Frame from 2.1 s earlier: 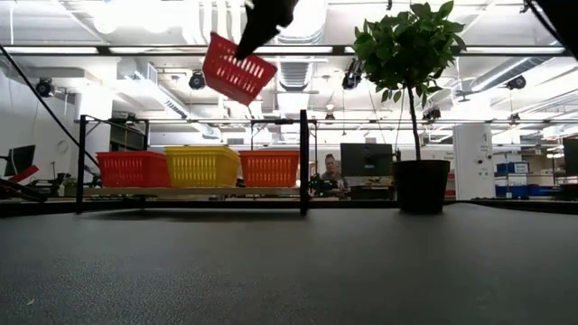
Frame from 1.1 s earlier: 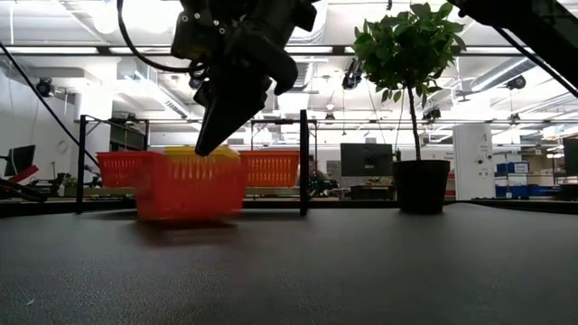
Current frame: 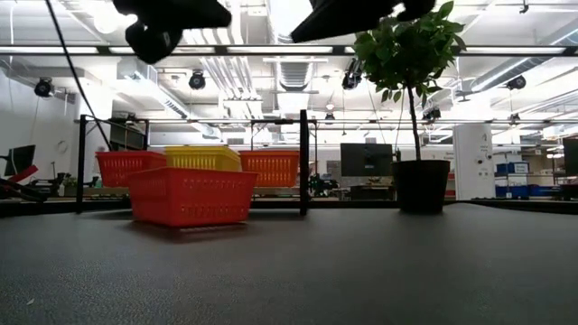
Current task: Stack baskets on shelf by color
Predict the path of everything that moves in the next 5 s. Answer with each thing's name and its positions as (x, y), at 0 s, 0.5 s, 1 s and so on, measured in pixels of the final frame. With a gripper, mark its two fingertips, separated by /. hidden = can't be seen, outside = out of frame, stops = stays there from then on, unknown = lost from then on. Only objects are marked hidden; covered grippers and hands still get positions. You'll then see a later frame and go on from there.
red plastic basket: (191, 196) (191, 196) (191, 196) (186, 175) (180, 148) (171, 125) (149, 118) (139, 122) (145, 139) (145, 142) (139, 151)
left gripper: (229, 23)/(229, 15) (220, 78)/(228, 68) (210, 134)/(226, 121) (189, 137)/(203, 127) (166, 127)/(175, 120) (145, 119)/(149, 114) (131, 117)/(134, 113) (124, 124)/(127, 120) (130, 140)/(133, 136) (134, 139)/(137, 136) (138, 136)/(146, 132)
right gripper: (294, 41)/(291, 35) (321, 37)/(319, 31) (349, 32)/(347, 27) (355, 32)/(353, 26) (354, 32)/(352, 27) (354, 32)/(352, 26) (353, 28)/(351, 23) stops

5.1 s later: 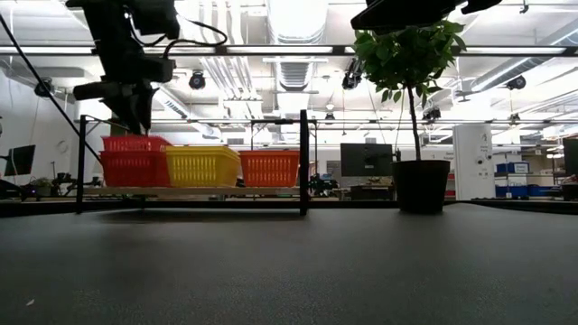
red plastic basket: (136, 153) (135, 165) stops
orange plastic basket: hidden hidden hidden hidden hidden hidden hidden (573, 181) (484, 131) (372, 68) (293, 47)
left gripper: (138, 135)/(148, 131) (184, 104)/(188, 100) (232, 11)/(232, 5) (208, 2)/(210, 0) (205, 2)/(207, 0) (203, 2)/(205, 0) (201, 2)/(203, 0) outside outside outside outside
right gripper: (352, 26)/(350, 21) (352, 26)/(350, 21) (356, 37)/(354, 32) (400, 61)/(396, 47) outside outside outside outside outside outside (271, 31)/(274, 28)

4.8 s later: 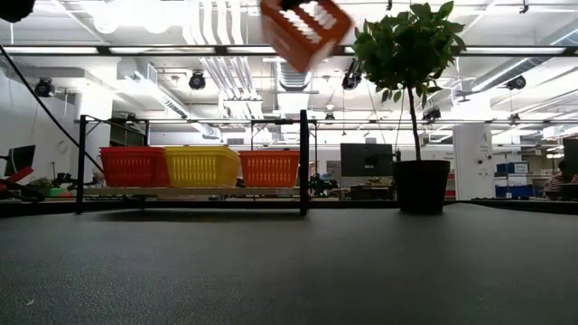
orange plastic basket: (305, 30) (274, 72) (258, 111) (264, 135) (267, 146) (270, 157) (269, 164) stops
right gripper: (282, 8)/(284, 5) (254, 65)/(257, 63) (242, 114)/(245, 112) (250, 138)/(253, 136) (253, 141)/(257, 139) (256, 144)/(260, 143) (248, 108)/(248, 104) (261, 74)/(258, 70) (308, 64)/(305, 60) (362, 60)/(361, 56) (403, 60)/(402, 56)

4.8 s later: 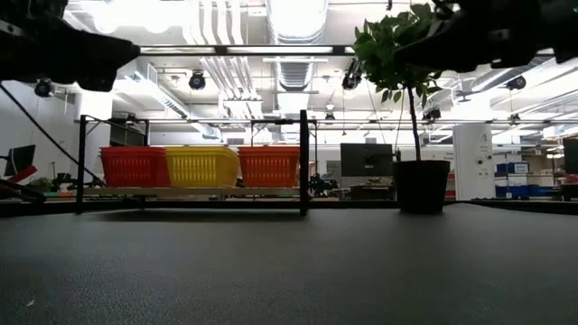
left gripper: (139, 53)/(139, 48) (137, 57)/(136, 52) (134, 62)/(134, 57) (132, 66)/(131, 61) (133, 60)/(132, 55) stops
right gripper: (395, 58)/(394, 53) (416, 64)/(415, 60) (438, 71)/(437, 67) (460, 78)/(459, 73) stops

